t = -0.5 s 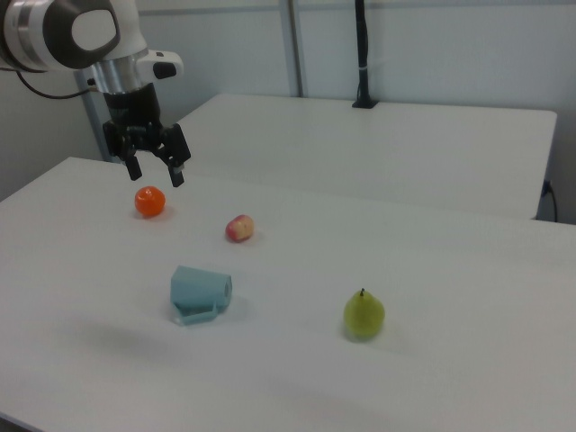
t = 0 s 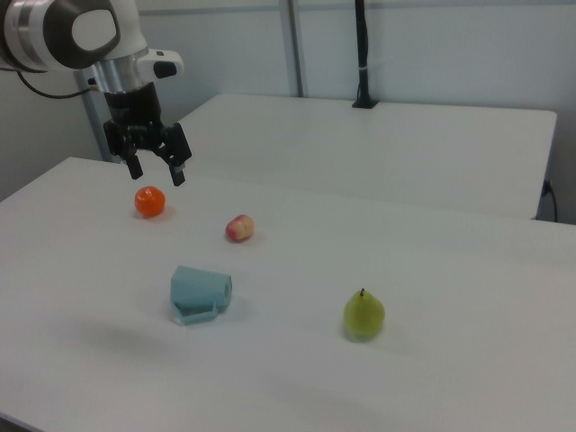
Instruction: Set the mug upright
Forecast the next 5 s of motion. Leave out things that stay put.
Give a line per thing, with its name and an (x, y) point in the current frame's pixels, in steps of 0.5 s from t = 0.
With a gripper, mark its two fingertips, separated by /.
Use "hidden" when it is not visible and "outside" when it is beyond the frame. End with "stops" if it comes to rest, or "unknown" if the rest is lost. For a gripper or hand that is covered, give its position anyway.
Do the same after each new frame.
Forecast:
light teal mug: (201, 293) (201, 293) (201, 293) (201, 294) (202, 294) (192, 285) (175, 268) (158, 252) (155, 255) (152, 260) (150, 264)
black robot gripper: (138, 177)/(179, 185) (140, 210)/(174, 205) (141, 242)/(168, 225) (155, 265)/(176, 245) (180, 279)/(195, 266) (184, 276)/(197, 268) (173, 263)/(186, 258) (163, 249)/(175, 248) (157, 239)/(181, 238) (151, 229)/(187, 228) (147, 216)/(193, 215)

